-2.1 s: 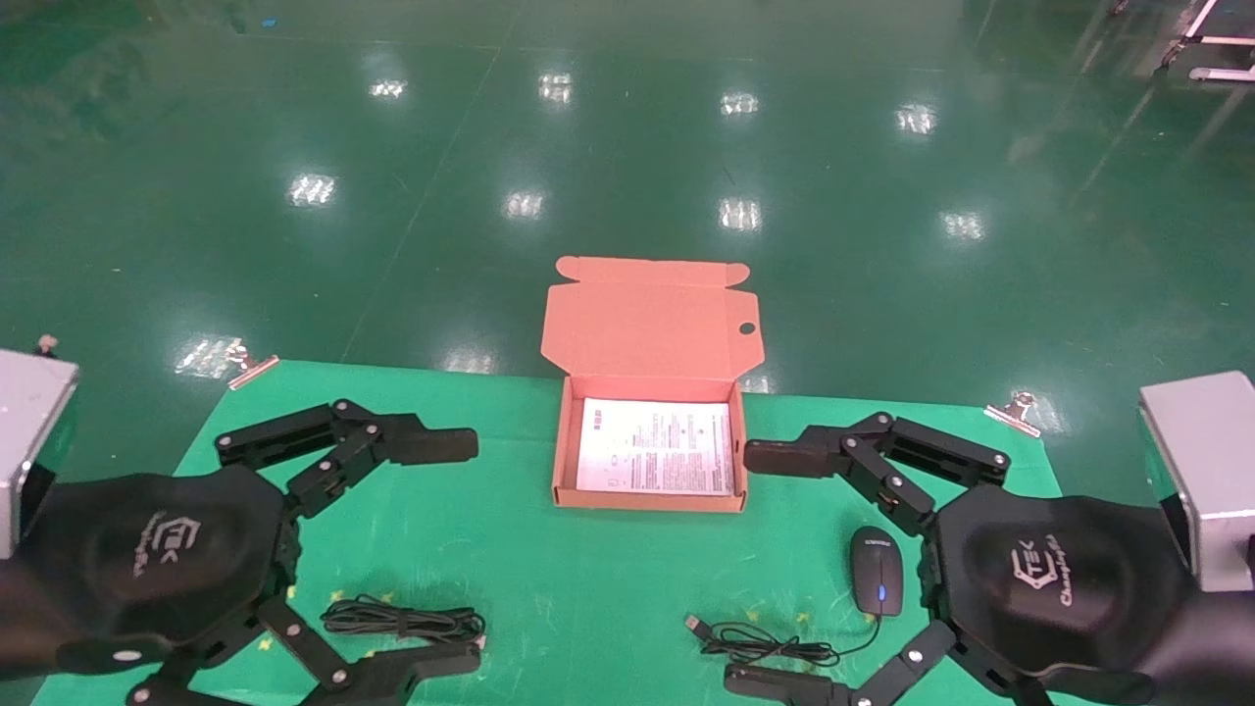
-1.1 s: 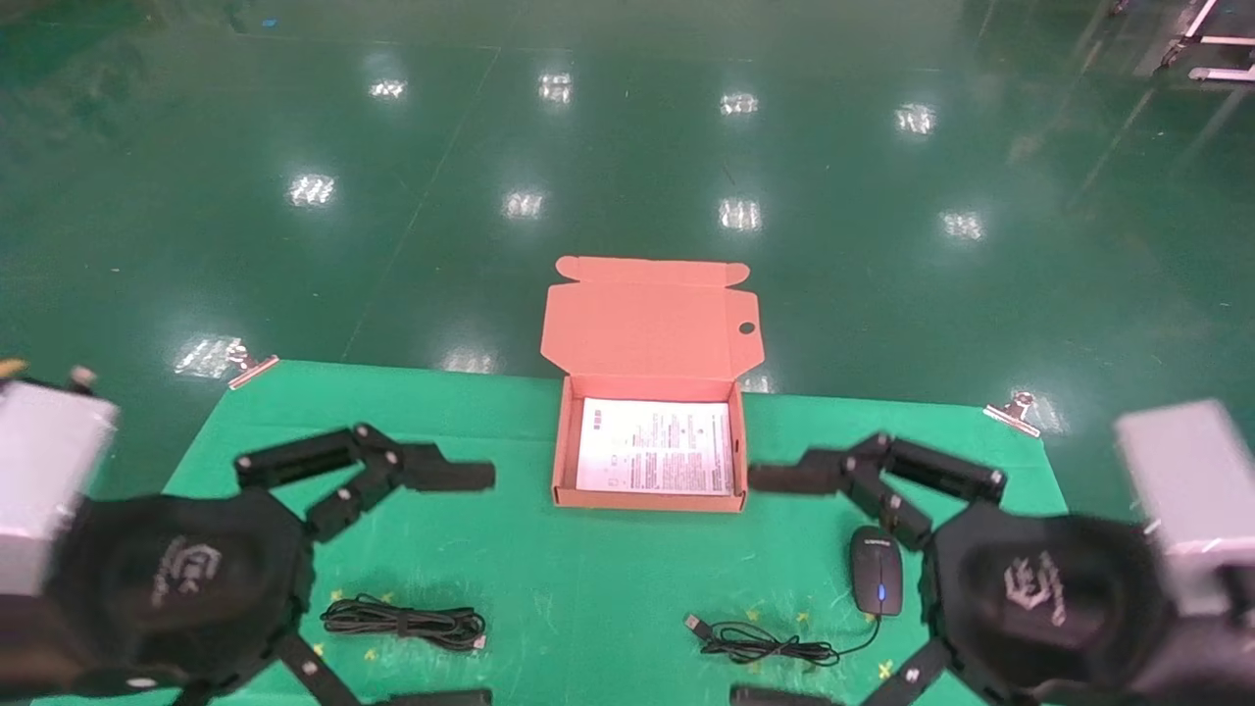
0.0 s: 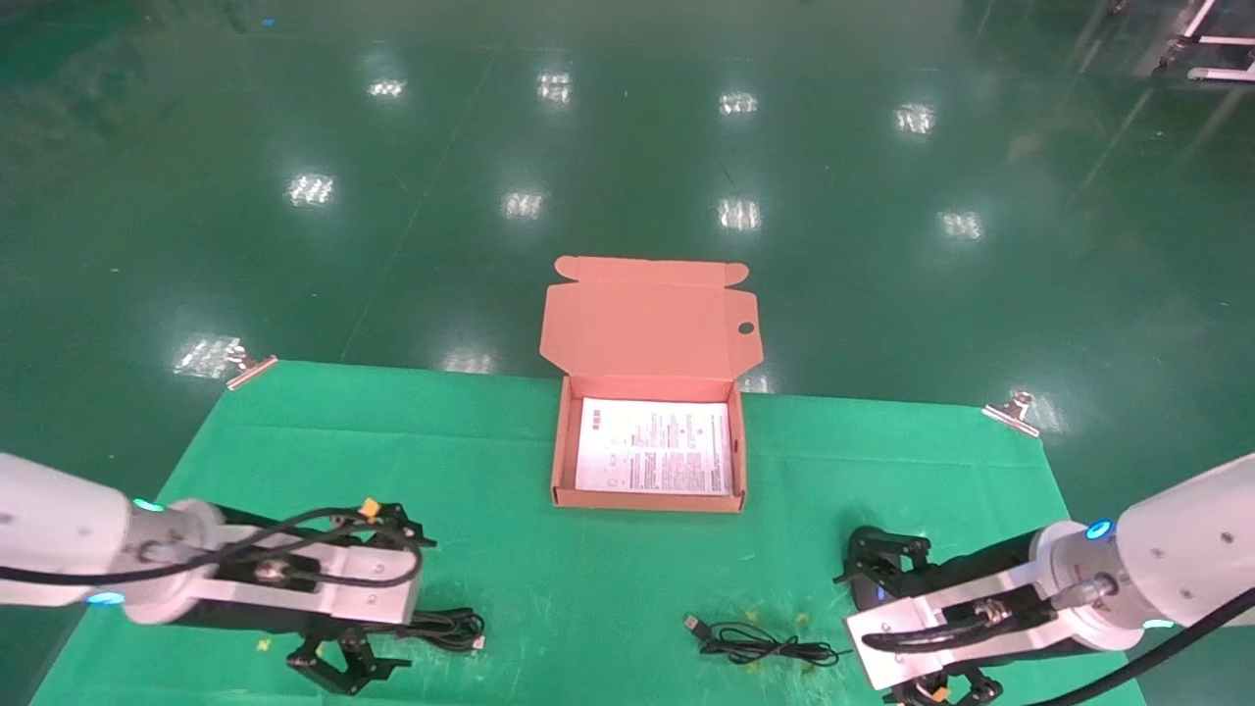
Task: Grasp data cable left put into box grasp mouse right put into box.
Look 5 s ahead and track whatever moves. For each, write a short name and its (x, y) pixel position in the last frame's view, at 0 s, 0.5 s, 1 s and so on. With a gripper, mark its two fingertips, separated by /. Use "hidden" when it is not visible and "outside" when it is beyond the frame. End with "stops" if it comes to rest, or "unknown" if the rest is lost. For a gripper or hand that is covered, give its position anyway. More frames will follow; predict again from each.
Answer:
bundled black data cable: (404, 622) (404, 622) (404, 622) (404, 622) (404, 622) (405, 621) (407, 616) (408, 609) (376, 472) (430, 302) (471, 242)
black wired mouse: (875, 573) (875, 573) (875, 573) (875, 573) (875, 573) (875, 573) (875, 573) (876, 569) (890, 482) (747, 305) (686, 269)
robot's left gripper: (398, 683)/(426, 585) (383, 689)/(404, 600) (389, 683)/(398, 601) (389, 677)/(395, 598) (380, 658)/(386, 582) (383, 653)/(388, 590) (388, 639)/(390, 607) (386, 619)/(387, 608) (362, 485)/(362, 476) (409, 324)/(408, 314) (439, 254)/(437, 245)
robot's right gripper: (890, 704)/(848, 607) outside/(841, 616) outside/(808, 623) (818, 698)/(801, 615) (817, 695)/(801, 616) (813, 686)/(800, 623) (806, 669)/(800, 640) (814, 638)/(813, 629) (858, 432)/(859, 427) (737, 226)/(738, 220) (652, 147)/(654, 140)

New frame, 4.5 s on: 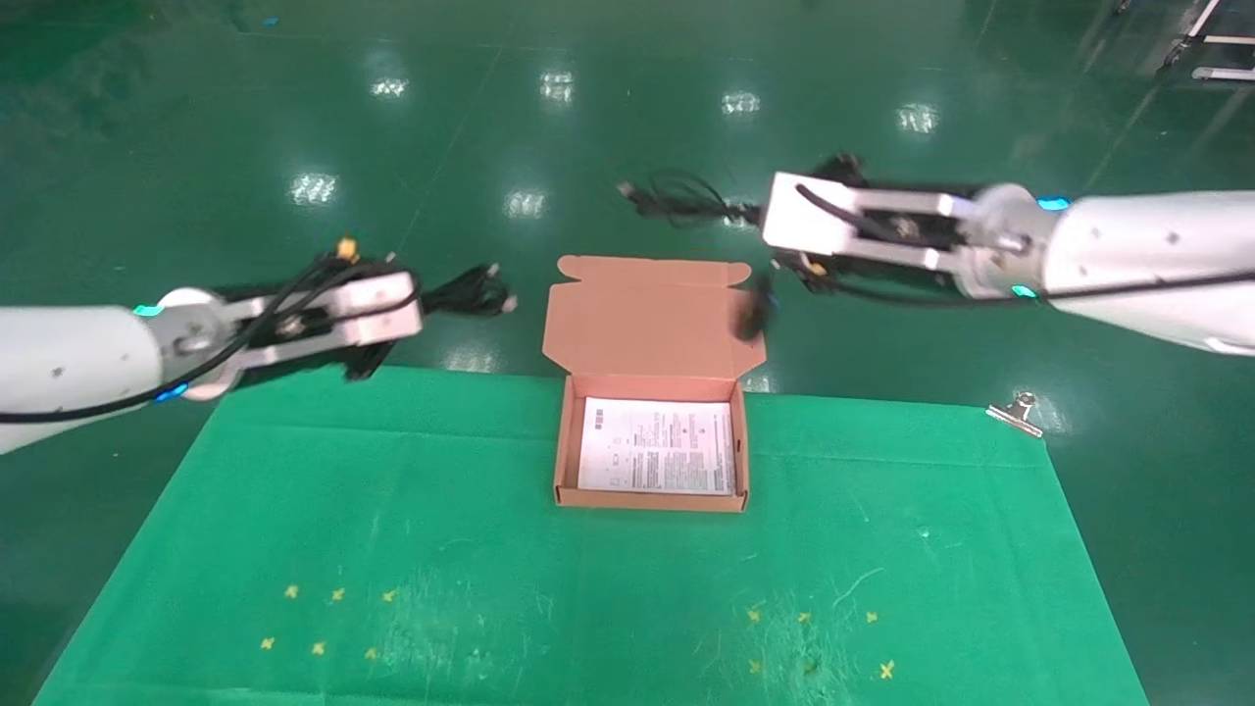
bundled black data cable: (427, 306) (473, 239) (447, 281) (422, 322) (399, 356) (385, 360) (371, 365) (379, 368) (448, 381) (556, 403) (644, 421)
black wired mouse: (751, 308) (686, 267) (677, 303) (668, 340) (658, 377) (642, 417) (625, 457) (625, 464) (628, 469) (633, 472) (637, 475)
robot's left gripper: (405, 331)/(404, 322) (439, 256)/(437, 247) (438, 278)/(436, 269) (416, 350)/(416, 341) (362, 367)/(361, 358) (342, 376)/(341, 367) (342, 376)/(341, 367) (346, 378)/(345, 369) (440, 392)/(439, 384) (580, 409)/(580, 402) (629, 436)/(630, 428)
robot's right gripper: (746, 236)/(748, 230) (655, 149)/(656, 142) (642, 166)/(643, 160) (631, 238)/(632, 233) (620, 303)/(621, 298) (589, 353)/(590, 348) (629, 387)/(630, 382) (651, 406)/(653, 401) (691, 393)/(697, 376) (812, 374)/(833, 324) (888, 377)/(922, 306)

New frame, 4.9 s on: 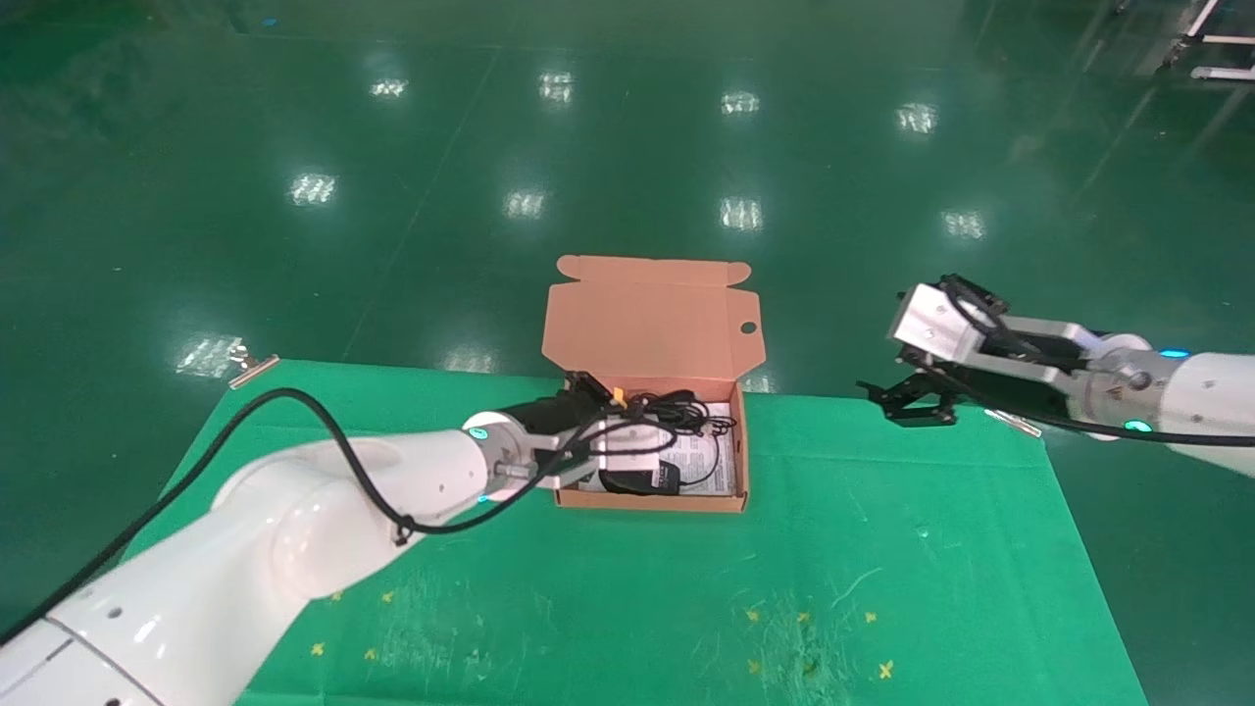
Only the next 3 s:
robot's left gripper: (624, 433)/(624, 425) (636, 438)/(637, 431) (630, 436)/(630, 420) (593, 362)/(586, 320) (572, 415)/(551, 353) (571, 467)/(540, 398) (570, 488)/(537, 414)
robot's right gripper: (880, 378)/(912, 309) (899, 377)/(937, 300) (901, 366)/(939, 288) (919, 301)/(959, 213) (875, 369)/(912, 286) (814, 444)/(849, 362) (774, 491)/(806, 403)

